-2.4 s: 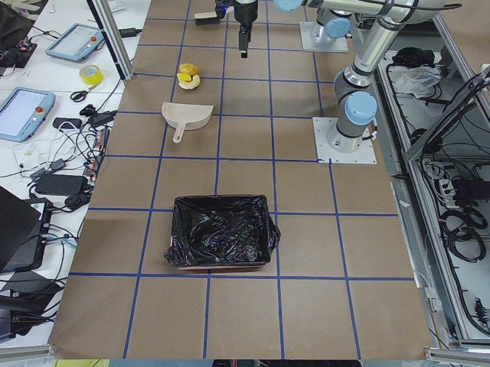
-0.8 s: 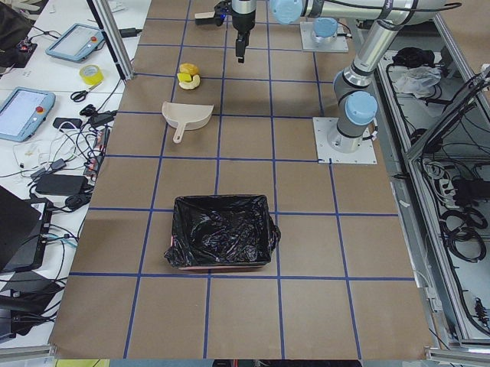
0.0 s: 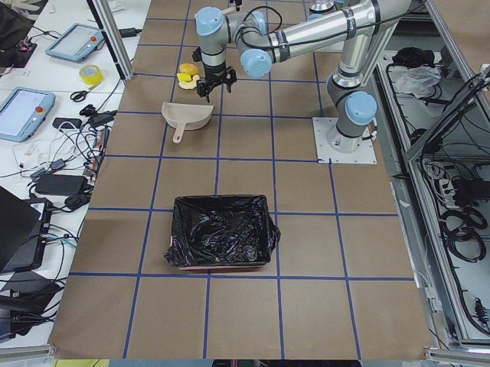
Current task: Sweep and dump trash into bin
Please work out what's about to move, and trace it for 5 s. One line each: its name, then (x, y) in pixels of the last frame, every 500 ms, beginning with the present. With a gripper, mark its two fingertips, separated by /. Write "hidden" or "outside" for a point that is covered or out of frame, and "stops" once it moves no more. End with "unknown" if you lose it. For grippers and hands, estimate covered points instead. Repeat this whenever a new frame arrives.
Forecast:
hand brush with black bristles: (212, 16) (212, 16) (211, 16) (208, 16) (205, 15) (201, 29) (197, 46) (196, 59) (197, 67) (198, 74) (199, 81)
robot's left gripper: (210, 101)/(229, 91) (188, 112)/(210, 111) (170, 120)/(192, 123) (165, 131)/(186, 134) (166, 135)/(187, 137) (169, 133)/(188, 135) (175, 135)/(183, 135) stops
robot's right gripper: (237, 12)/(231, 5) (236, 16)/(232, 9) (235, 15)/(233, 12) (231, 11)/(230, 9) (227, 17)/(227, 14) (221, 38)/(222, 34) (220, 55)/(220, 51) (220, 63)/(221, 59) (222, 68)/(222, 64) (224, 73)/(224, 69) (225, 80)/(226, 76)

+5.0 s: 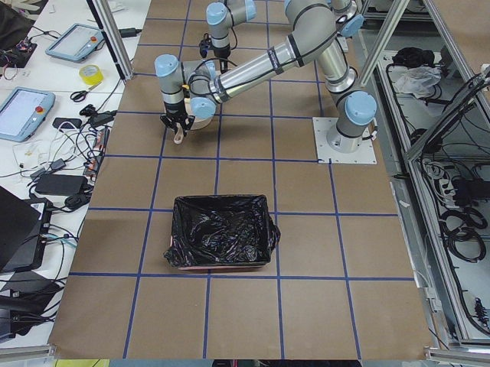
beige dustpan: (188, 118) (188, 117) (188, 116) (188, 116) (189, 116) (189, 116) (189, 115) (189, 115) (190, 116) (191, 117) (201, 142)
hand brush with black bristles: (199, 81) (200, 87) (200, 93) (200, 95) (200, 96) (200, 96) (200, 96) (197, 81) (195, 63) (195, 42) (200, 31)
round orange-yellow toy food: hidden hidden (191, 101) (190, 103) (190, 104) (190, 104) (190, 105) (190, 105) (189, 105) (189, 107) (196, 131)
yellow sponge piece: hidden hidden (191, 114) (191, 115) (191, 115) (191, 114) (191, 114) (191, 113) (192, 113) (194, 114) (202, 140)
curved croissant piece: hidden hidden (199, 115) (200, 115) (200, 115) (200, 115) (200, 115) hidden hidden (201, 118) (212, 143)
robot's left gripper: (178, 135)/(185, 135) (178, 133)/(185, 134) (178, 133)/(185, 134) (178, 133)/(185, 134) (178, 133)/(185, 134) (178, 133)/(185, 133) (179, 133)/(186, 133) (179, 133)/(186, 133) (178, 131)/(185, 132) (179, 135)/(187, 136) (186, 159)/(194, 160)
robot's right gripper: (225, 80)/(226, 76) (225, 86)/(225, 82) (225, 89)/(226, 85) (226, 94)/(227, 90) (225, 100)/(226, 97) (221, 105)/(223, 101) (221, 105)/(223, 102) (219, 91)/(221, 88) (212, 64)/(214, 61) (217, 42)/(218, 39) (225, 25)/(225, 21)

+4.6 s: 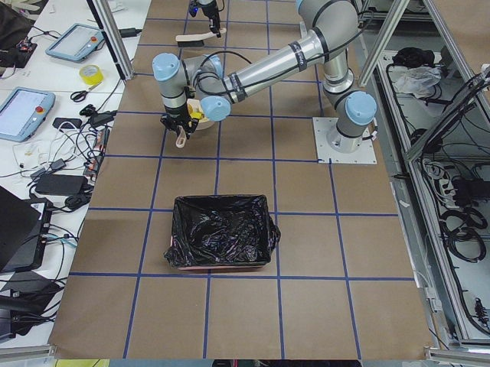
beige dustpan: (191, 118) (203, 147) (215, 176) (221, 199) (223, 216) (224, 230) (221, 235) (219, 240) (218, 242) (219, 239) (219, 238)
hand brush with black bristles: (195, 39) (201, 29) (207, 20) (210, 15) (210, 14) (209, 14) (210, 15) stops
round orange-yellow toy food: (188, 107) (198, 136) (207, 165) (212, 187) (211, 203) (210, 214) (210, 211) (209, 212) (209, 216) (213, 211) (215, 208)
yellow sponge piece: (194, 115) (204, 145) (213, 176) (218, 200) (217, 218) (216, 232) (213, 236) (210, 240) (209, 240) (215, 230) (218, 224)
curved croissant piece: (201, 118) (215, 147) (228, 177) (234, 201) (235, 220) (234, 235) (231, 240) (228, 246) (227, 247) (234, 236) (239, 227)
robot's left gripper: (180, 137)/(188, 137) (187, 164)/(196, 165) (192, 197)/(202, 200) (191, 234)/(200, 239) (182, 248)/(191, 255) (180, 252)/(187, 259) (175, 253)/(182, 260) (172, 253)/(179, 261) (168, 251)/(174, 259) (173, 243)/(179, 251) (178, 235)/(183, 243)
robot's right gripper: (218, 40)/(219, 37) (227, 22)/(227, 19) (233, 16)/(233, 13) (232, 14)/(232, 11) (231, 13)/(231, 11) (232, 14)/(232, 11) (233, 15)/(233, 13) (233, 16)/(233, 13) (232, 16)/(232, 10) (228, 5)/outside outside

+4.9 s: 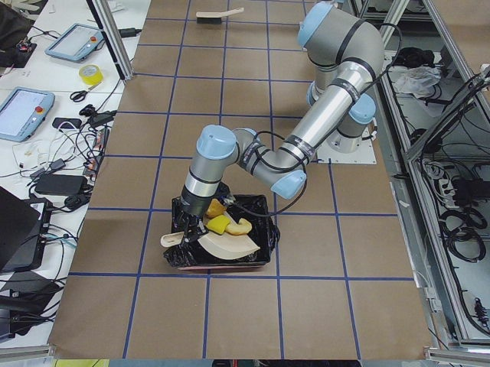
beige dustpan: (220, 238) (218, 239) (217, 240) (214, 240) (218, 234) (221, 228) (219, 208) (210, 173) (201, 138) (191, 122) (181, 106)
round orange-yellow toy food: (215, 208) (216, 208) (216, 209) (217, 209) (223, 210) (229, 211) stops
yellow sponge piece: (218, 224) (219, 224) (218, 225) (216, 227) (219, 221) (222, 214) (219, 195) (207, 162) (196, 129) hidden hidden
robot's left gripper: (178, 237)/(183, 244) (178, 233)/(183, 241) (172, 230)/(176, 239) (176, 225)/(181, 233) (181, 217)/(186, 225) (180, 215)/(185, 224) (185, 203)/(190, 212) (178, 186)/(186, 192) (172, 159)/(180, 164) (168, 137)/(177, 140) (169, 128)/(178, 129)

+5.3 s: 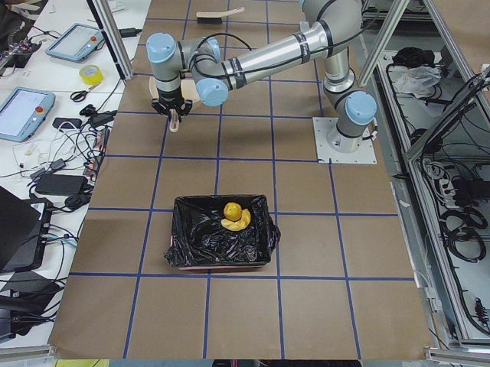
beige dustpan: (175, 98) (181, 98) (185, 99) (187, 100) (189, 102) (189, 105) (196, 123) (202, 141) (218, 188) (228, 224) (225, 233)
yellow sponge piece: hidden hidden hidden hidden hidden hidden hidden (195, 141) (210, 181) (221, 214) (222, 220)
long metal reacher tool: (15, 50) (31, 73) (43, 90) (48, 97) (52, 102) stops
robot's left gripper: (171, 122)/(179, 122) (181, 117)/(188, 116) (189, 121)/(196, 119) (191, 120)/(198, 119) (186, 123)/(194, 122) (184, 123)/(191, 123) (179, 126)/(187, 127) (172, 153)/(181, 155) (184, 217)/(194, 222) (174, 242)/(184, 250) (188, 226)/(198, 233)

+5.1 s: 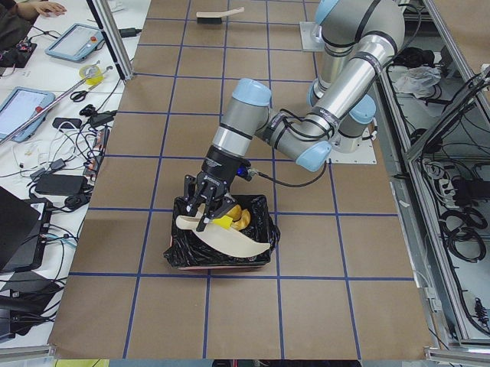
beige dustpan: (224, 236) (228, 229) (223, 210) (217, 190) (209, 164) (199, 140) (193, 126) (187, 112) stops
yellow sponge piece: (222, 222) hidden hidden hidden (226, 252) stops
robot's left gripper: (193, 221)/(202, 227) (200, 211)/(210, 217) (204, 209)/(213, 215) (191, 207)/(200, 214) (172, 169)/(181, 176) (162, 128)/(171, 132) (163, 125)/(171, 127) (168, 127)/(176, 128) (174, 131)/(181, 132) stops

